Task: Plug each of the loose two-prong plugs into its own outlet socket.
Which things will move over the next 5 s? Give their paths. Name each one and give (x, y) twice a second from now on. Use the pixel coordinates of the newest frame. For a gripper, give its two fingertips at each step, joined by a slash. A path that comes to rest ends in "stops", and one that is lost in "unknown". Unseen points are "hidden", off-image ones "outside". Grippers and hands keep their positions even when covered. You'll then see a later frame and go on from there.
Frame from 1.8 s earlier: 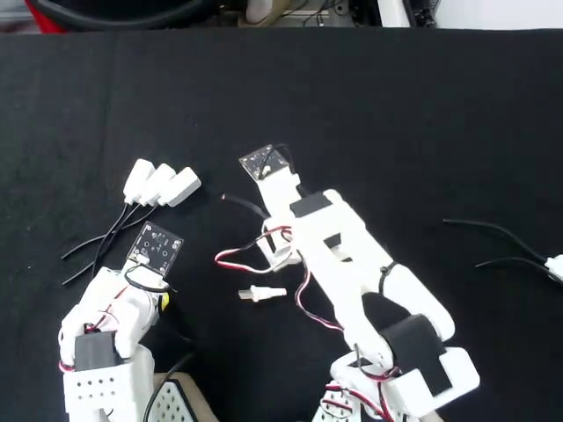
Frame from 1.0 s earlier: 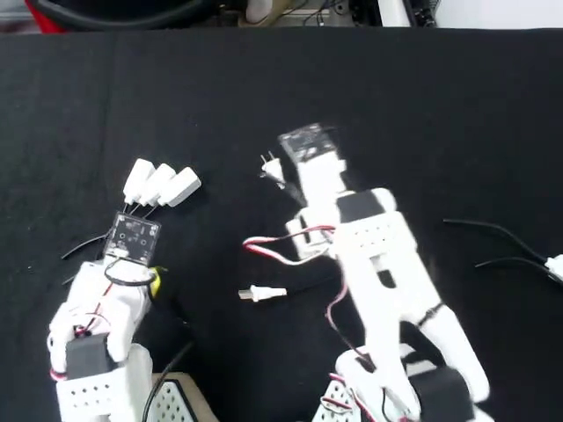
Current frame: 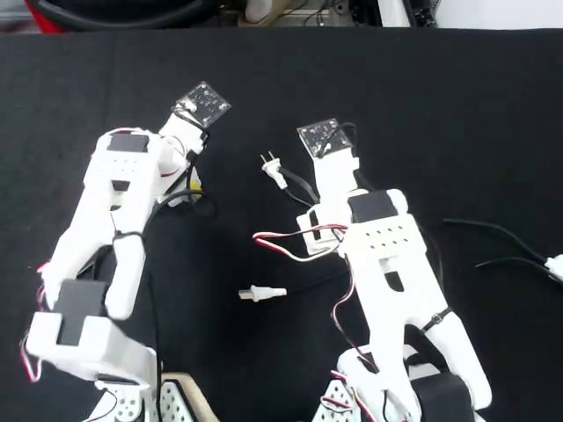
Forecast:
white outlet socket with black cord: (172, 193) (174, 193) hidden hidden (251, 280) (251, 271) (255, 259) (254, 254) stops
white two-prong plug with black cord: (324, 209) (324, 209) (324, 209) (346, 205) (374, 200) (374, 200) (374, 200) (351, 206) (314, 234) (296, 238) (285, 237)
left gripper: (199, 189)/(170, 174) (209, 196)/(172, 178) (209, 204)/(183, 189) (236, 260)/(220, 242) (264, 295)/(257, 264) (270, 297)/(251, 251) (261, 268)/(242, 234) (247, 252)/(224, 225) (202, 253)/(183, 242) (163, 274)/(152, 271) (156, 281)/(147, 278)
right gripper: (324, 222)/(336, 219) (324, 222)/(336, 219) (324, 222)/(336, 219) (346, 219)/(358, 217) (373, 215)/(385, 215) (373, 215)/(385, 215) (373, 215)/(385, 215) (350, 220)/(363, 218) (312, 240)/(324, 236) (294, 245)/(307, 240) (283, 244)/(295, 240)

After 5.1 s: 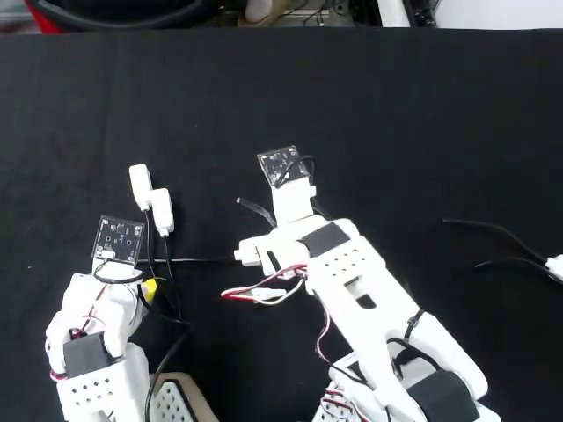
white outlet socket with black cord: (250, 253) (252, 249) (252, 250) (252, 251) (250, 252) (249, 252) (246, 252) (242, 252) (237, 252) (231, 250) (228, 249)
white two-prong plug with black cord: (282, 237) (288, 229) (287, 229) (285, 229) (278, 231) (270, 233) (259, 235) (250, 233) (241, 231) (238, 229) (235, 226)
right gripper: (281, 244)/(293, 240) (283, 240)/(296, 236) (282, 241)/(294, 237) (279, 242)/(292, 238) (273, 243)/(285, 239) (265, 245)/(277, 241) (255, 247)/(267, 243) (246, 247)/(258, 243) (237, 246)/(249, 243) (234, 244)/(246, 241) (231, 243)/(243, 239)

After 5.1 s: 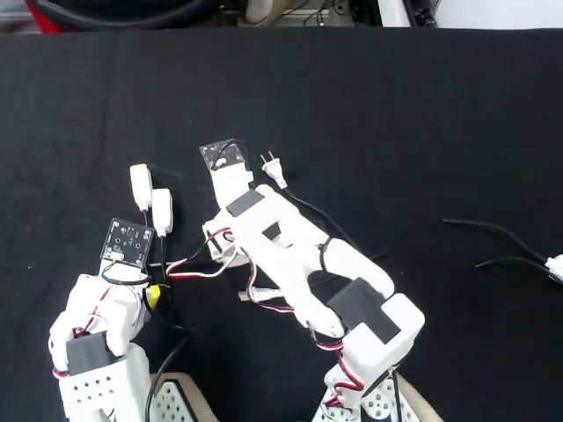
white outlet socket with black cord: (227, 249) (279, 234) (331, 219) (421, 212) (526, 217) (554, 223) (558, 224) stops
white outlet socket with black cord: (163, 219) (171, 220) (179, 220) (184, 221) stops
white two-prong plug with black cord: (234, 225) (290, 208) (346, 191) (443, 184) (548, 175) (561, 154) hidden hidden hidden hidden hidden
right gripper: (230, 243)/(243, 238) (287, 227)/(299, 224) (343, 212)/(355, 211) (437, 205)/(449, 207) (528, 209)/(539, 215) outside outside (501, 160)/(526, 171) (425, 177)/(449, 181) (348, 194)/(373, 191) (285, 223)/(309, 215)

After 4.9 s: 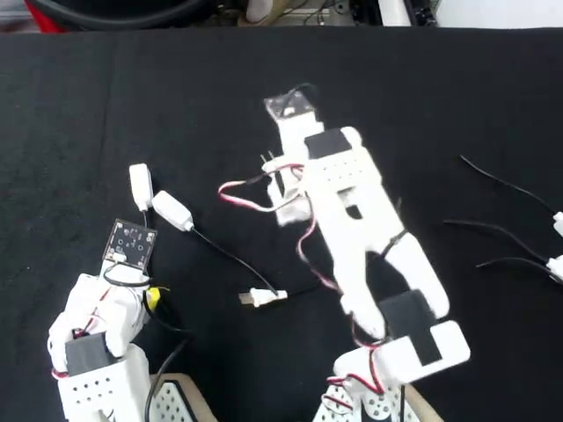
white outlet socket with black cord: (184, 221) (184, 221) (184, 221) (184, 221) (184, 221) (195, 212) stops
white two-prong plug with black cord: (277, 295) (277, 295) (277, 295) (277, 295) (277, 297) (274, 302) (274, 303) (277, 306) (277, 306) (286, 302) (309, 266)
right gripper: (287, 207)/(311, 200) (277, 283)/(297, 274) (310, 255)/(333, 249) (297, 271)/(320, 267) (252, 283)/(274, 282) (249, 289)/(270, 287) (253, 286)/(276, 285) (308, 276)/(329, 273) (334, 266)/(354, 265) (344, 250)/(351, 250) (340, 200)/(347, 200)

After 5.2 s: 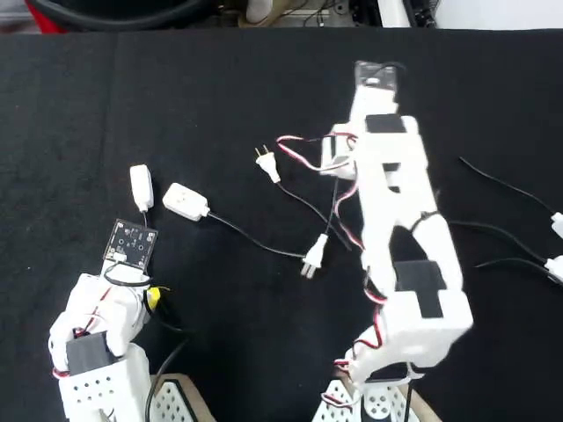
white two-prong plug with black cord: (320, 244) (319, 246) (318, 248) (317, 251) (308, 251) (307, 247) (310, 218) (277, 206) (249, 225) (245, 239) (243, 249)
left gripper: (159, 288)/(150, 285) (160, 289)/(151, 285) (160, 290)/(151, 285) (160, 290)/(151, 286) (160, 290)/(151, 286) (160, 290)/(151, 286) (162, 290)/(153, 286) (206, 285)/(199, 280) (234, 273)/(223, 266) (231, 264)/(218, 255) (227, 257)/(214, 249)
right gripper: (337, 173)/(344, 174) (327, 200)/(340, 200) (317, 227)/(335, 226) (307, 254)/(331, 252) (299, 254)/(315, 251) (302, 251)/(315, 249) (307, 237)/(320, 233) (271, 225)/(286, 219) (233, 235)/(247, 225) (225, 244)/(238, 232) (224, 249)/(237, 236)

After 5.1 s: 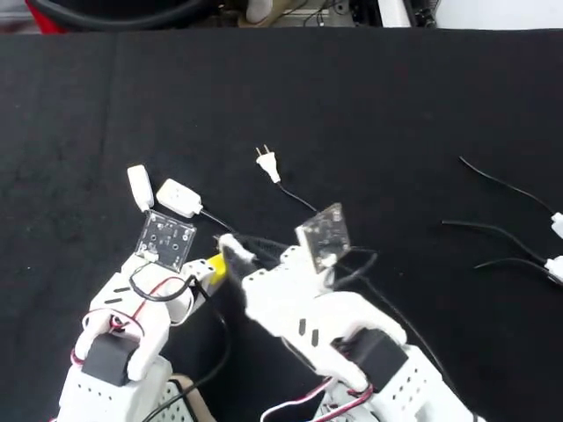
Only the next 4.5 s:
white outlet socket with black cord: (189, 205) (189, 205) (189, 205) (189, 205) (189, 205) (182, 207) (177, 215) (180, 245) (190, 255) (197, 258)
white two-prong plug with black cord: (242, 251) (249, 254) (291, 228) (283, 233) (283, 233) (283, 233) (288, 231) (309, 219) (325, 216) (334, 215)
left gripper: (226, 256)/(213, 248) (219, 253)/(205, 246) (189, 229)/(145, 222) (183, 194)/(145, 202) (182, 175)/(156, 214) (183, 186)/(159, 218) (185, 204)/(163, 223) (197, 249)/(175, 237) (217, 261)/(193, 241) (231, 263)/(204, 242)
right gripper: (223, 250)/(237, 237) (233, 253)/(248, 242) (279, 224)/(297, 220) (279, 236)/(296, 230) (279, 236)/(296, 230) (279, 236)/(296, 230) (283, 234)/(300, 228) (305, 224)/(322, 219) (322, 223)/(338, 220) (332, 224)/(347, 222)

